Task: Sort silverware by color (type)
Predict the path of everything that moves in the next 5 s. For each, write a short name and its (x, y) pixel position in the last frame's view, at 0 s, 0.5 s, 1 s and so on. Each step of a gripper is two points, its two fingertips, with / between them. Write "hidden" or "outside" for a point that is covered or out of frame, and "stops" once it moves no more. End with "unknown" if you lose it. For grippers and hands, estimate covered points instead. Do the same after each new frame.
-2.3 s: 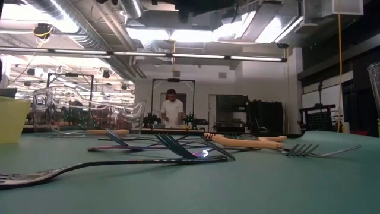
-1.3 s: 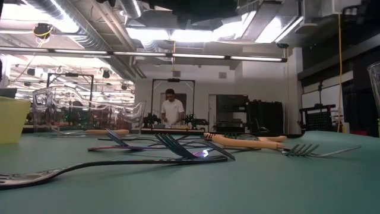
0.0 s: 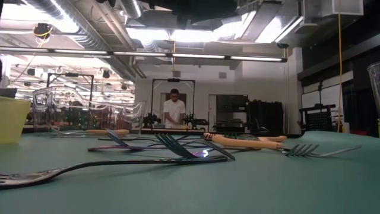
robot's right gripper: outside outside outside outside outside outside outside outside outside (300, 37)/(298, 40) (272, 65)/(270, 67)

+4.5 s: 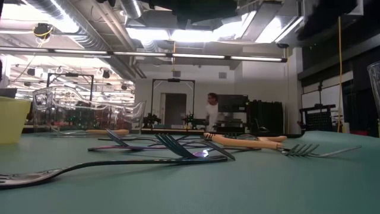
wooden-handled fork: (261, 139) (261, 139) (261, 139) (261, 139) (261, 139) (266, 139) (267, 137) (267, 129) (253, 113) (238, 97) (223, 81)
robot's left gripper: (233, 11)/(236, 6) (232, 14)/(235, 9) (231, 17)/(234, 13) (231, 17)/(234, 13) (231, 17)/(234, 13) (231, 17)/(234, 13) (231, 17)/(234, 13) (229, 19)/(232, 16) outside outside (191, 24)/(194, 17)
robot's right gripper: (300, 37)/(298, 40) (272, 65)/(270, 67) (264, 112)/(263, 112) (262, 135)/(260, 134) (261, 144)/(259, 143) (261, 144)/(260, 144) (264, 141)/(264, 141) (267, 134)/(266, 134) (265, 131)/(264, 131) (239, 104)/(238, 104) (210, 76)/(209, 75)

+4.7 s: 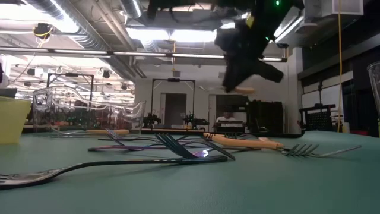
wooden-handled fork: (232, 90) (216, 74) (200, 58) (191, 49) (187, 45) (186, 43) (186, 44) (186, 45) (180, 53) (149, 78) (117, 92)
robot's left gripper: (196, 4)/outside (185, 34)/(188, 27) (179, 42)/(182, 35) (178, 39)/(181, 31) (174, 42)/(178, 34) (175, 40)/(177, 34) (176, 39)/(176, 38) (177, 39)/(177, 39) (172, 54)/(172, 54) (146, 82)/(146, 82) (106, 93)/(106, 93)
robot's right gripper: (225, 90)/(224, 89) (204, 69)/(204, 68) (191, 54)/(190, 53) (184, 45)/(183, 44) (181, 43)/(181, 42) (178, 39)/(178, 38) (179, 40)/(178, 38) (180, 43)/(176, 34) (183, 43)/(179, 33) (187, 47)/(184, 37) (188, 60)/(186, 53)

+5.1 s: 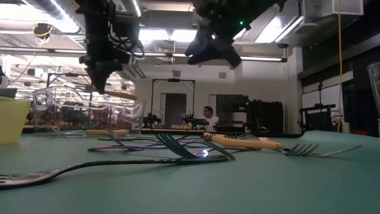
wooden-handled fork: (111, 94) (103, 110) (97, 124) (97, 125) (98, 129) (100, 132) stops
robot's left gripper: (100, 94)/(100, 94) (87, 116)/(87, 116) (85, 123)/(85, 123) (85, 123)/(86, 123) (85, 123)/(86, 123) (89, 120)/(90, 120) (99, 108)/(99, 108) (115, 96)/(116, 96) (127, 89)/(128, 89) (133, 87)/(133, 87) (134, 86)/(135, 86)
robot's right gripper: (189, 64)/(187, 57) (188, 69)/(186, 63) (188, 68)/(185, 63) (188, 68)/(185, 63) (188, 68)/(186, 63) (200, 81)/(197, 77) (211, 91)/(208, 88) (223, 101)/(220, 101) (236, 126)/(232, 124) (234, 131)/(232, 128) (236, 142)/(234, 140)

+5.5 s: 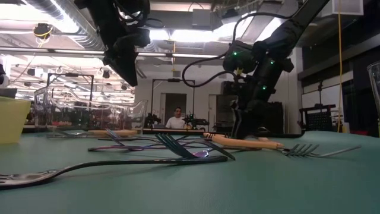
iridescent metal fork: (223, 140) (224, 139) (223, 137) (221, 134) (216, 127) (199, 103) (190, 92) (185, 88) (185, 88) (185, 87) (178, 84)
robot's left gripper: (135, 86)/(136, 85) (135, 86)/(136, 85) (141, 83)/(141, 83) (145, 81)/(146, 80) (156, 72)/(156, 71) (156, 68)/(158, 65) (161, 64)/(162, 59) (160, 82)/(161, 78) (150, 89)/(150, 86) stops
robot's right gripper: (235, 144)/(234, 143) (235, 144)/(234, 143) (235, 143)/(234, 143) (231, 139)/(231, 138) (222, 128)/(222, 128) (205, 105)/(205, 105) (200, 97)/(200, 97) (195, 94)/(195, 94) stops

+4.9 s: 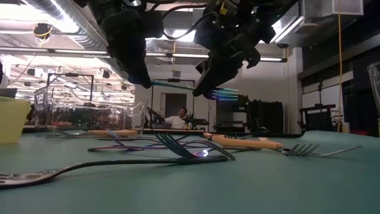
iridescent metal fork: (185, 88) (148, 70) (109, 50) hidden hidden hidden hidden hidden hidden hidden hidden
yellow plastic container: (12, 119) (12, 119) (12, 119) (12, 119) (12, 119) (12, 119) (14, 120) (18, 120) (23, 121) stops
robot's left gripper: (149, 87)/(149, 87) (140, 84)/(140, 84) (50, 29)/(50, 29) outside outside outside outside outside outside outside outside
robot's right gripper: (195, 94)/(195, 94) (197, 93)/(194, 95) (201, 82)/(198, 84) stops

